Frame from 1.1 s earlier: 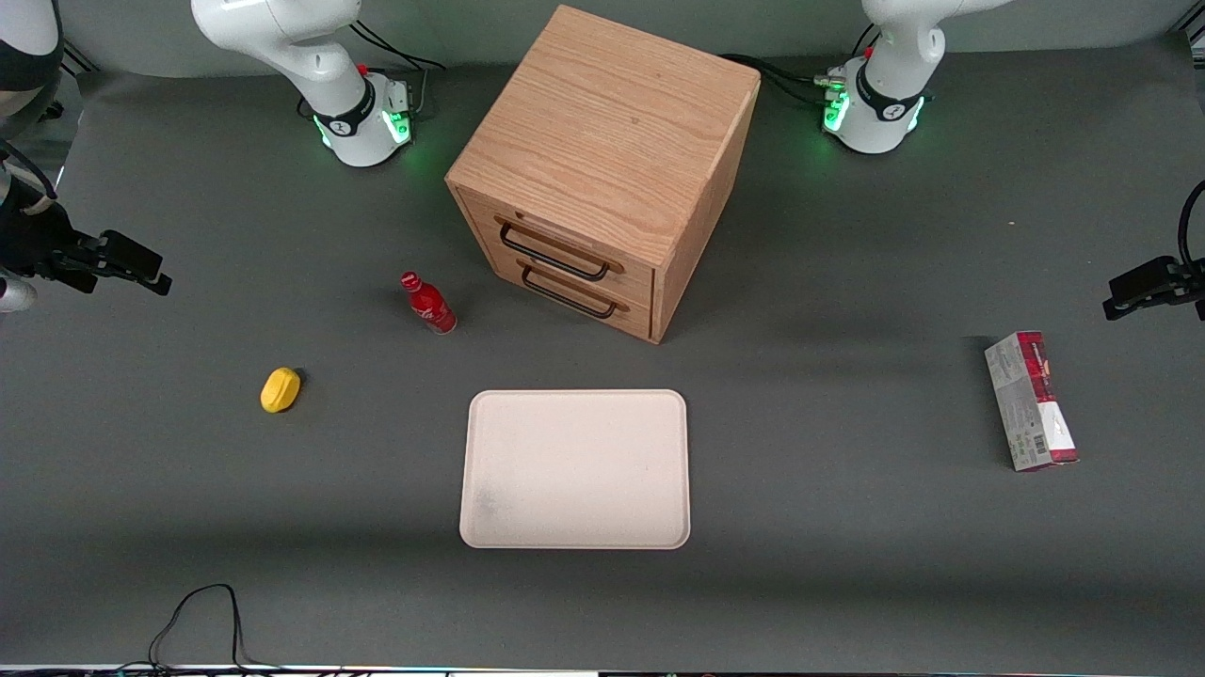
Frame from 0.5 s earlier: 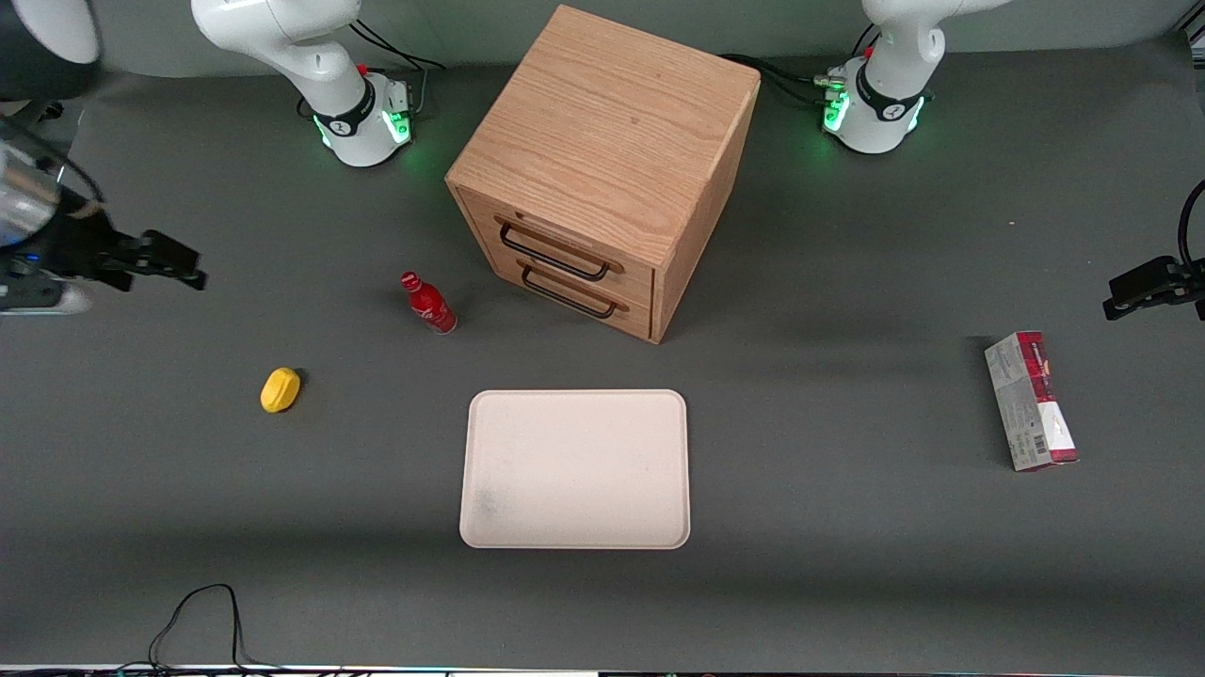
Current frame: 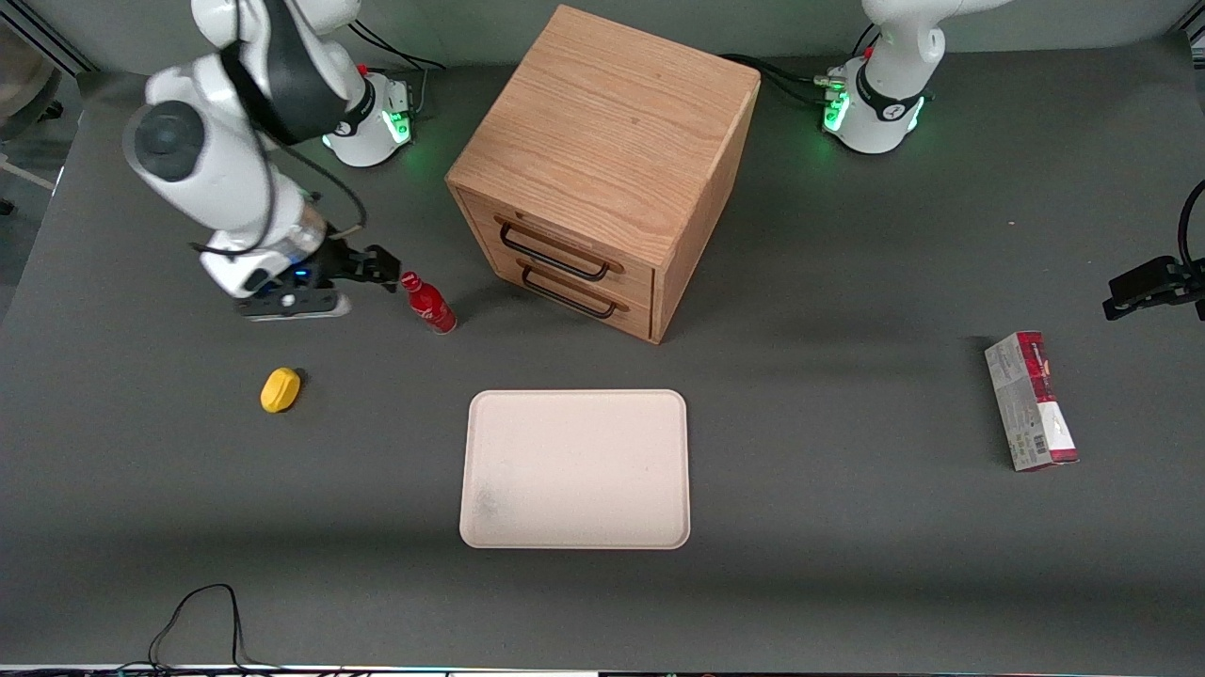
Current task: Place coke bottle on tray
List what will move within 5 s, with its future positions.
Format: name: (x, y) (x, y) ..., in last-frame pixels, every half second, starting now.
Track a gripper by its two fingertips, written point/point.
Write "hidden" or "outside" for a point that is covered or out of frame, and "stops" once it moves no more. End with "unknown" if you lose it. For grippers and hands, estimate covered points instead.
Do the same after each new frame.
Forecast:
red coke bottle: (429, 305) (429, 305) (429, 305) (427, 307) (418, 314) (419, 361) (422, 417) (432, 459) (457, 475) (474, 485) (474, 485)
gripper: (332, 291)/(391, 287) (370, 291)/(422, 288) (388, 285)/(437, 282) (405, 286)/(427, 284) (398, 294)/(415, 293) (301, 272)/(324, 273) (330, 388)/(352, 388) (416, 454)/(437, 454) (442, 474)/(461, 473) (432, 482)/(477, 483) (360, 442)/(424, 438)

